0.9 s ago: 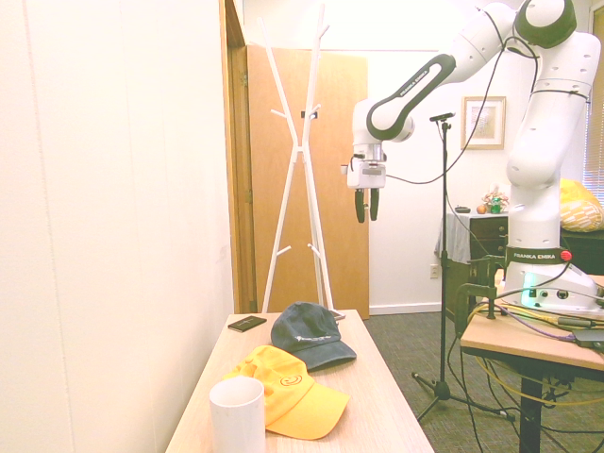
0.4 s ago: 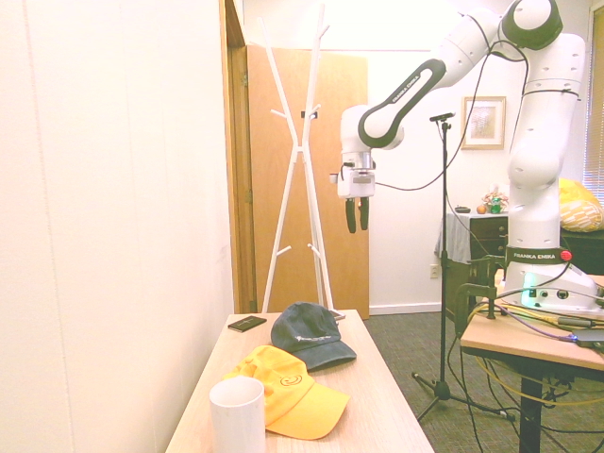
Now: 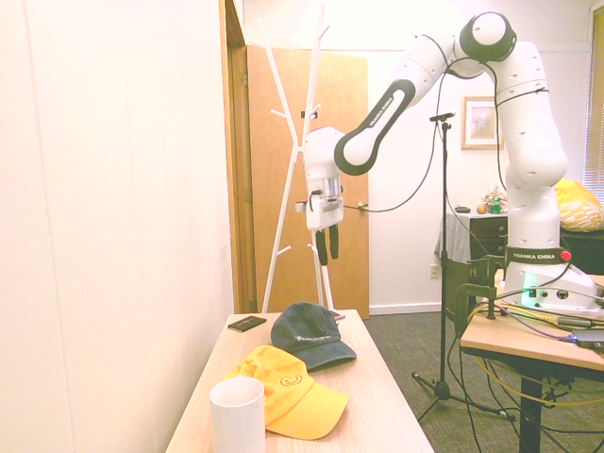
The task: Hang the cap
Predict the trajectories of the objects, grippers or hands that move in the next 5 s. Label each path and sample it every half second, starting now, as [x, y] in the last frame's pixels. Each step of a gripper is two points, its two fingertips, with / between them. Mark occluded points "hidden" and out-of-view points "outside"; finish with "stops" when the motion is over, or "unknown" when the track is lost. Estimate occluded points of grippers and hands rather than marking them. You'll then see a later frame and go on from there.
dark gray cap: [310, 336] [310, 336] [309, 336] [308, 335] [307, 331] [312, 293] [313, 235] [311, 168] [310, 101] [303, 125] [302, 136]
robot gripper: [324, 265]/[335, 259] [300, 307]/[309, 296] [296, 318]/[303, 310] [297, 315]/[301, 312] [299, 311]/[302, 310] [306, 271]/[308, 270] [309, 213]/[311, 211] [308, 149]/[310, 147] [308, 84]/[309, 82] [299, 107]/[300, 105] [295, 119]/[297, 113]

